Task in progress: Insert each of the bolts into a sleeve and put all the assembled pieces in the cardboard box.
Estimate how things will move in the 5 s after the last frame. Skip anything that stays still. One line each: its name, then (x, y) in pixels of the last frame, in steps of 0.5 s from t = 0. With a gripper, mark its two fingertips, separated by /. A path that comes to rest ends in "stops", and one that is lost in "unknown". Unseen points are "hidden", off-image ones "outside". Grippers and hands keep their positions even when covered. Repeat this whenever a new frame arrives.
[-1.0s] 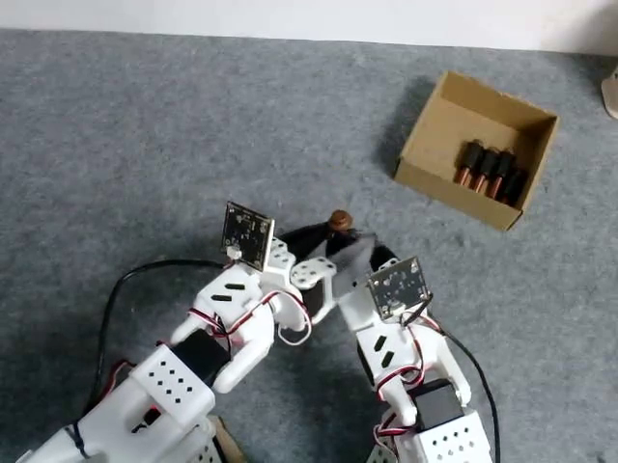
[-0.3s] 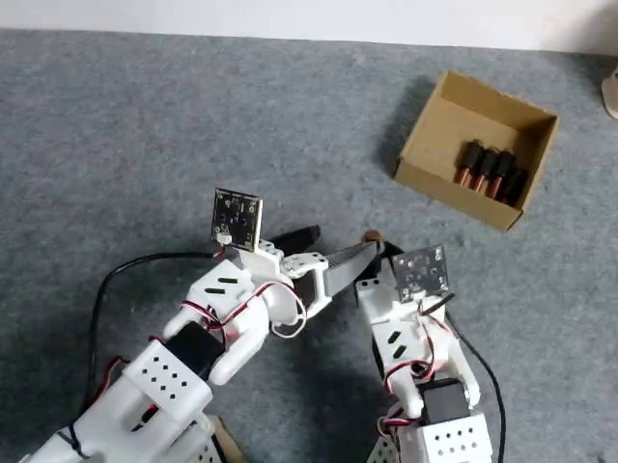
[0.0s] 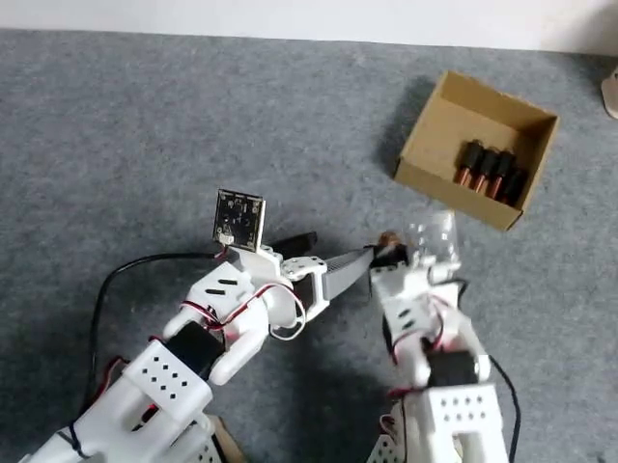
copper bolt in black sleeve: (388, 246) (431, 192) hidden hidden hidden hidden hidden (454, 157) stops
left gripper: (315, 236)/(373, 248) (313, 237)/(375, 249) (313, 237)/(375, 249) (313, 237)/(375, 249) (314, 237)/(376, 248) (315, 236)/(378, 248) (315, 236)/(377, 248) (315, 236)/(360, 242) (307, 236)/(321, 239) (231, 230)/(238, 233) (184, 243)/(191, 247)
right gripper: (380, 254)/(397, 248) (424, 200)/(440, 197) (448, 167)/(464, 167) (457, 150)/(474, 153) (457, 150)/(473, 154) (453, 153)/(469, 158) (449, 153)/(470, 158) (458, 141)/(481, 147) (471, 128)/(495, 134) (478, 138)/(505, 144) (462, 185)/(491, 191)

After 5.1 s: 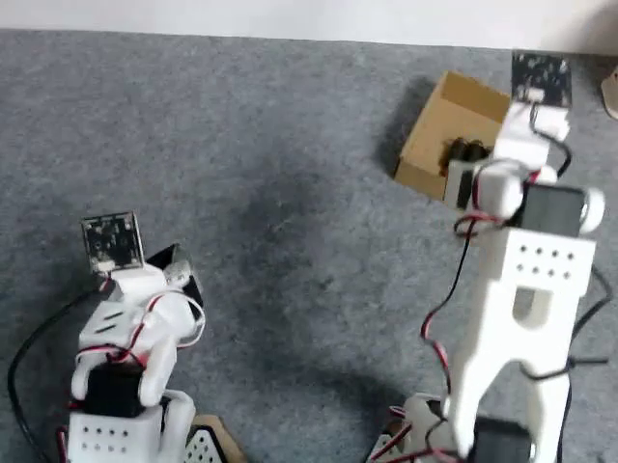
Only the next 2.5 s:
left gripper: (175, 246)/(182, 250) (147, 260)/(154, 263) (143, 275)/(150, 277) (146, 294)/(153, 296) (150, 309)/(156, 311) (150, 309)/(156, 311)
right gripper: (459, 195)/(489, 201) (437, 256)/(467, 260) (426, 287)/(453, 289) (421, 292)/(436, 290) (425, 313)/(437, 312) (421, 326)/(434, 326)

